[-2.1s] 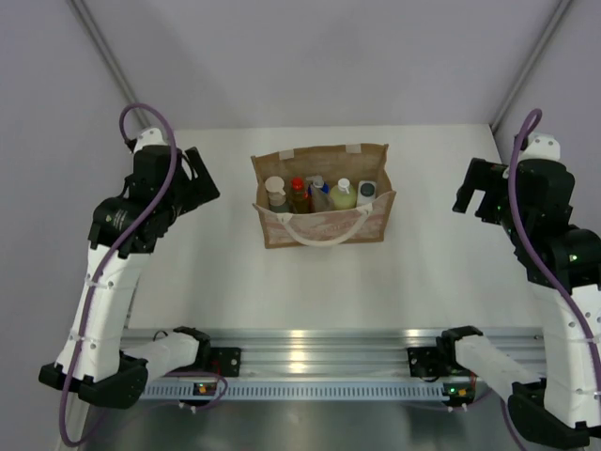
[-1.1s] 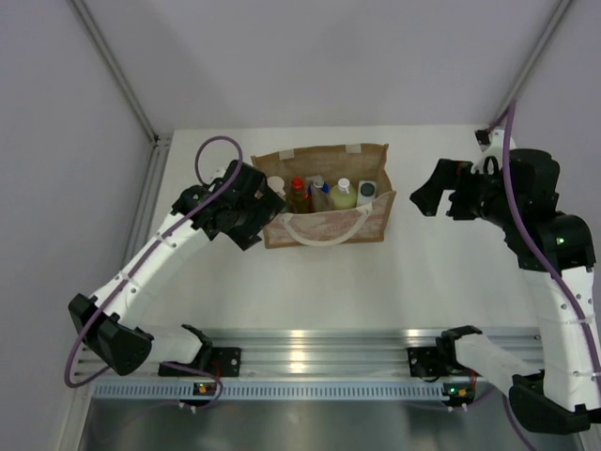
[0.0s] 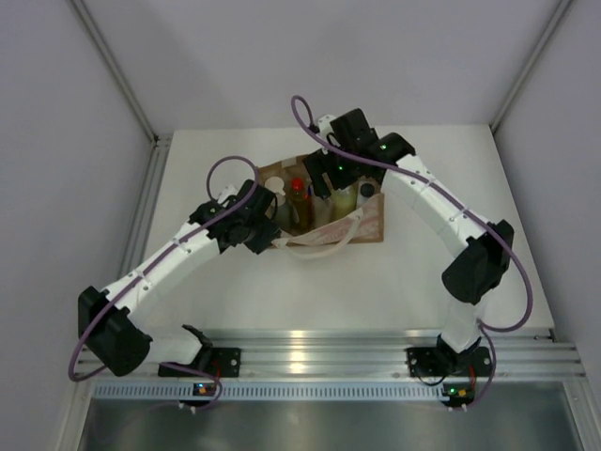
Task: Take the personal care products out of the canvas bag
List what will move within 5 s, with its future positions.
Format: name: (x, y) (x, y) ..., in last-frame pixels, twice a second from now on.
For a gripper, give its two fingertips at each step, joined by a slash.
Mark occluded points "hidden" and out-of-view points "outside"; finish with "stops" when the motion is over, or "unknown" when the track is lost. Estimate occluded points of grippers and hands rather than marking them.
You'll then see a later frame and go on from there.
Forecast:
grey squeeze tube: (321, 205) (321, 205) (329, 198) (369, 167) (418, 141) (438, 170) (424, 190) stops
robot's right gripper: (315, 193)/(337, 178) (310, 209)/(321, 199) (317, 202)/(319, 200) (339, 170)/(341, 168) (437, 122)/(440, 122) (440, 166)/(443, 166) (424, 185)/(427, 185) (416, 186)/(433, 187) (399, 152)/(421, 152) (332, 188)/(351, 180) (332, 191)/(351, 184)

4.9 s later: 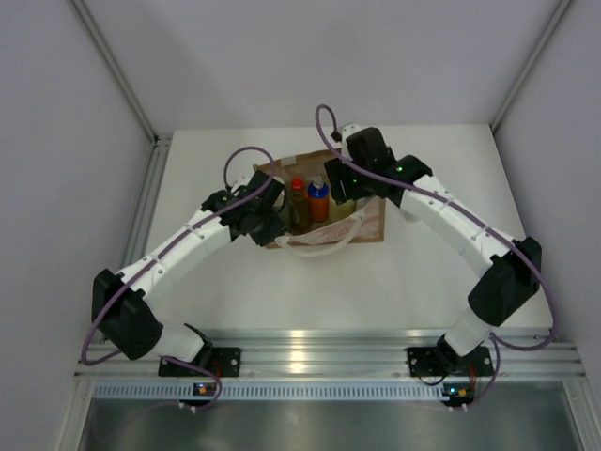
pale green bottle with white cap: (343, 200) (343, 200) (343, 200) (343, 200) (343, 199) (344, 193) (347, 182) (359, 166) (386, 158) (429, 168) (421, 219)
robot's right gripper: (334, 195)/(352, 187) (333, 188)/(350, 182) (337, 188)/(347, 185) (338, 188)/(346, 185) (339, 188)/(346, 185) (341, 181)/(348, 178) (344, 166)/(352, 163) (356, 149)/(364, 146) (387, 139)/(397, 136) (433, 143)/(444, 142) (420, 195)/(429, 194)

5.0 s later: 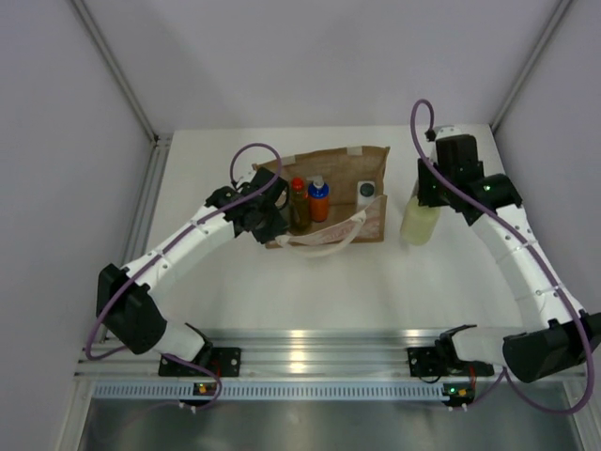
pale green bottle with white cap: (422, 218) (411, 233) (408, 238) stops
orange and blue pump bottle: (318, 200) (318, 200) (318, 200) (318, 200) (318, 200) (318, 200) (318, 200) (318, 200) (319, 199) (326, 190) (337, 178)
robot's right gripper: (421, 194)/(430, 193) (411, 210)/(420, 209) (408, 219)/(419, 218) (399, 184)/(428, 179) (334, 169)/(358, 162) (317, 183)/(337, 174) (312, 193)/(328, 182) (309, 199)/(326, 187) (309, 194)/(321, 186) (316, 186)/(329, 177) (326, 172)/(340, 164)

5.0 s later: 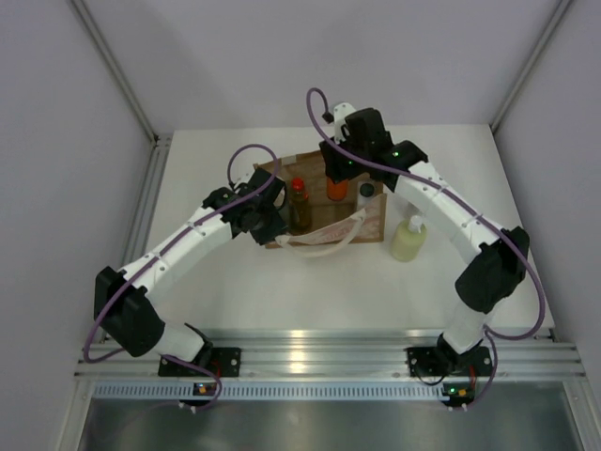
orange and blue pump bottle: (338, 178) (350, 151) (430, 152) (468, 178) (459, 202) (453, 211) stops
robot's right gripper: (328, 171)/(343, 163) (343, 143)/(361, 134) (429, 124)/(451, 121) (466, 173)/(485, 176) (450, 196)/(467, 199) (447, 200)/(464, 204) (451, 147)/(473, 152) (310, 169)/(328, 162) (291, 193)/(309, 185) (288, 197)/(305, 189) (289, 197)/(303, 191)

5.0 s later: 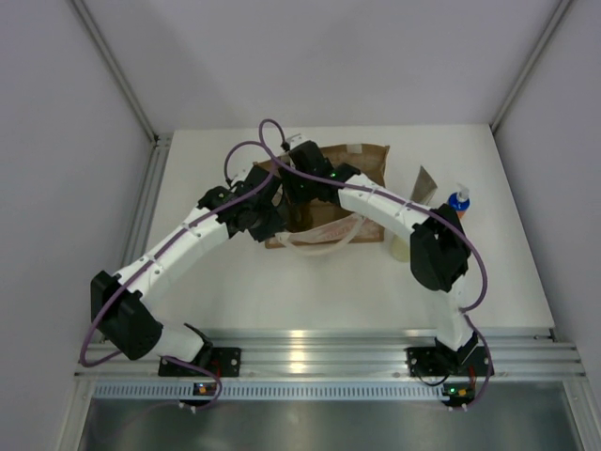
yellow bottle with red cap: (300, 206) (301, 206) (327, 189) (355, 169) (418, 169) (450, 224) (450, 239) (450, 242) (450, 242) (450, 242) hidden
robot's left gripper: (276, 234)/(283, 229) (276, 233)/(283, 229) (276, 233)/(283, 229) (276, 233)/(283, 229) (276, 233)/(283, 229) (276, 234)/(284, 230) (277, 232)/(284, 228) (277, 231)/(284, 227) (265, 219)/(275, 215) (260, 223)/(268, 219) (259, 227)/(267, 222)
robot's right gripper: (289, 197)/(303, 190) (292, 195)/(303, 190) (316, 173)/(328, 168) (347, 154)/(361, 148) (432, 143)/(449, 142) (457, 209)/(472, 211) (447, 224)/(460, 227) (447, 198)/(474, 204) (371, 157)/(396, 154) (273, 183)/(296, 170) (263, 190)/(284, 176)

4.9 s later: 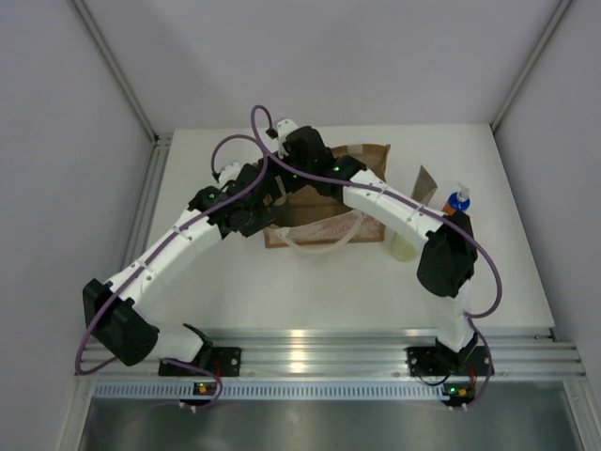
grey-green bottle with beige cap: (279, 202) (279, 202) (280, 202) (294, 201) (309, 198) (327, 193) (358, 188) (387, 217) (388, 248) (380, 273) (377, 274)
robot's right gripper: (265, 189)/(287, 175) (264, 194)/(282, 182) (266, 193)/(278, 185) (281, 192)/(293, 184) (294, 179)/(307, 170) (312, 170)/(326, 161) (346, 149)/(363, 141) (377, 181)/(394, 173) (381, 225)/(396, 217) (370, 254)/(383, 246) (365, 241)/(386, 230)

